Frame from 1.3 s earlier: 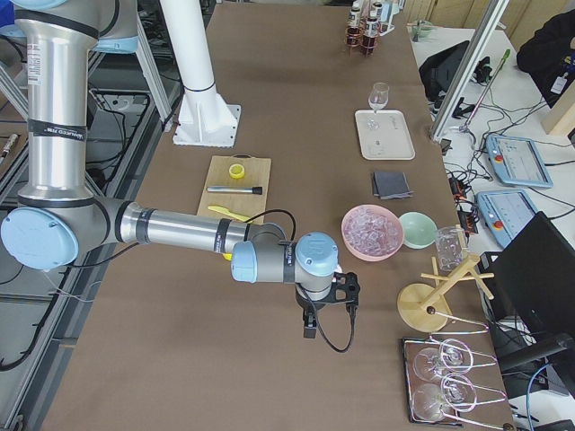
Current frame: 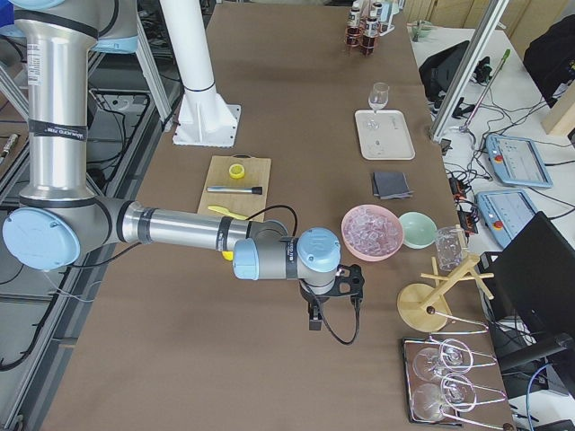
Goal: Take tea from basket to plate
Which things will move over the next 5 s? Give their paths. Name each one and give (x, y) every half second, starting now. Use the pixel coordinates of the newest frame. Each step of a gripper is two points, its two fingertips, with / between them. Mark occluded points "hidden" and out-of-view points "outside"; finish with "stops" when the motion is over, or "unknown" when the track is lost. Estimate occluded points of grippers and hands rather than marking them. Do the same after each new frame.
copper wire basket: (363, 33) (363, 33) (363, 33) (363, 33) (363, 33) (363, 33) (363, 33) (363, 33) (359, 31) (356, 28) (351, 26)
tea bottle with white cap: (354, 25) (354, 25) (354, 25) (354, 25) (354, 25) (354, 25) (354, 25) (354, 25) (350, 22) (347, 20) (343, 18)
tea bottle with white cap: (374, 22) (374, 22) (374, 22) (374, 22) (374, 22) (374, 22) (374, 22) (374, 22) (371, 20) (368, 18) (364, 15)
robot's right gripper: (317, 288)/(318, 321) (319, 288)/(320, 320) (316, 286)/(318, 318) (316, 284)/(320, 315) (318, 271)/(328, 301) (332, 238)/(344, 267) (339, 203)/(351, 232) (345, 192)/(358, 219) (350, 169)/(361, 194) (333, 142)/(347, 163) (304, 128)/(324, 143)

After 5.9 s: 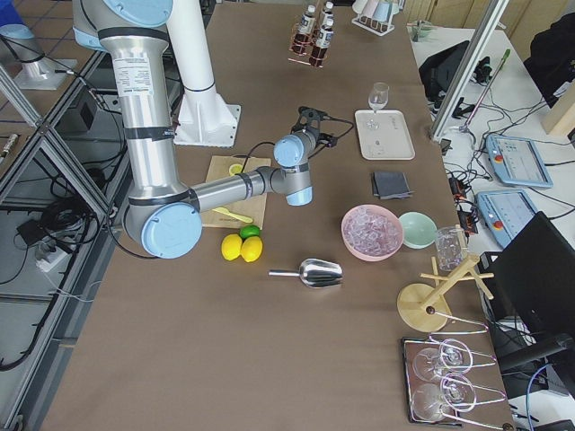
copper wire basket: (311, 41) (304, 63) (304, 75) (304, 86) (304, 97) (304, 101) (305, 105) stops
tea bottle with white cap: (322, 44) (316, 71) (315, 84) (315, 97) (315, 109) (313, 111) stops
tea bottle with white cap: (304, 31) (295, 59) (295, 72) (295, 83) (296, 95) stops
tea bottle with white cap: (323, 27) (318, 50) (318, 62) (318, 74) (319, 86) (318, 87) stops
robot's left gripper: outside (306, 18)/(311, 19) (300, 42)/(305, 43) (302, 53)/(307, 54) (307, 60)/(312, 62) (296, 72)/(302, 74) (294, 74)/(299, 76) (293, 71)/(298, 73) (298, 68)/(303, 69) stops
robot's right gripper: (309, 130)/(331, 137) (307, 134)/(330, 141) (306, 133)/(329, 140) (306, 134)/(329, 140) (306, 137)/(329, 143) (303, 133)/(326, 139) (300, 124)/(323, 130) (299, 111)/(321, 117) (299, 103)/(321, 109) (299, 97)/(321, 103) (300, 96)/(322, 102)

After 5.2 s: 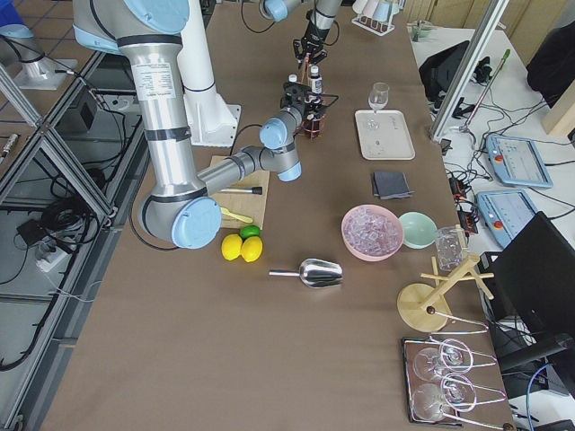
robot's right gripper: (300, 96)/(322, 102) (298, 87)/(320, 93) (298, 79)/(318, 87) (298, 81)/(318, 89) (300, 83)/(319, 90) (302, 88)/(321, 95) (305, 90)/(322, 96) (305, 90)/(321, 97) (308, 91)/(318, 96) (310, 92)/(317, 94) (310, 89)/(316, 91)

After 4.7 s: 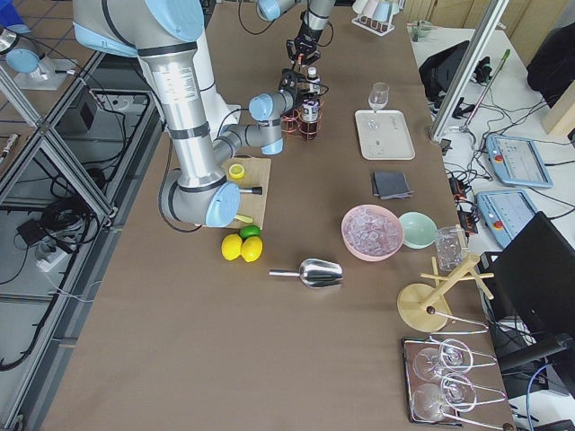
copper wire basket: (302, 108) (302, 108) (302, 108) (302, 108) (301, 108) (301, 105) (300, 100) (315, 77) (330, 57) (344, 45) (357, 32)
tea bottle with white cap: (309, 116) (308, 111) (310, 101) (313, 91) (327, 103) (350, 114) (386, 123) (392, 122) (390, 122) (385, 126) (381, 130)
tea bottle with white cap: (289, 100) (289, 100) (289, 100) (289, 100) hidden hidden (289, 92) (302, 71) (318, 52) (333, 39) (348, 25)
tea bottle with white cap: (313, 92) (313, 92) hidden hidden hidden (312, 90) (313, 87) (326, 66) (340, 48) (354, 36) (368, 23)
robot's left gripper: (295, 72)/(299, 73) (295, 72)/(299, 73) (295, 72)/(299, 73) (295, 71)/(299, 73) (294, 71)/(299, 73) (294, 70)/(298, 72) (298, 62)/(303, 63) (312, 30)/(316, 32) (328, 4)/(332, 6) outside outside
robot's right gripper: (310, 92)/(316, 94) (310, 85)/(316, 88) (311, 72)/(318, 75) (314, 61)/(321, 64) (327, 71)/(334, 73) (360, 102)/(367, 106) (393, 101)/(400, 105) (406, 92)/(412, 96) (393, 101)/(398, 106) (388, 106)/(393, 110) (384, 103)/(394, 111)

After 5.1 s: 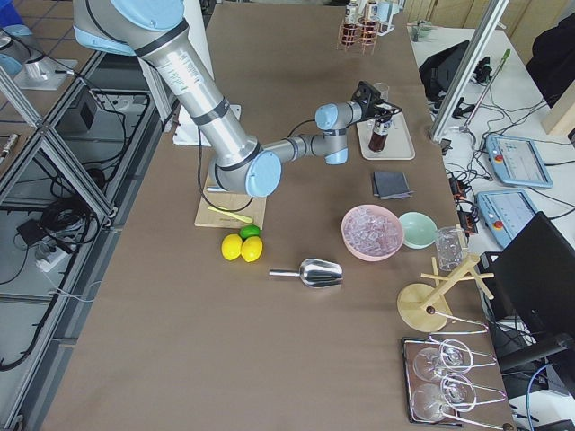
copper wire basket: (359, 31) (362, 35) (365, 39) stops
tea bottle with white cap: (350, 23) (354, 28) (357, 32) stops
tea bottle with white cap: (370, 22) (373, 27) (376, 32) stops
robot's right gripper: (382, 102)/(394, 112) (377, 98)/(393, 110) (368, 92)/(383, 105) (347, 97)/(362, 111) (320, 118)/(334, 134) (306, 159)/(316, 177) (304, 210)/(306, 230) (297, 276)/(294, 304) (302, 288)/(298, 318) (311, 293)/(307, 323) (314, 290)/(310, 320)

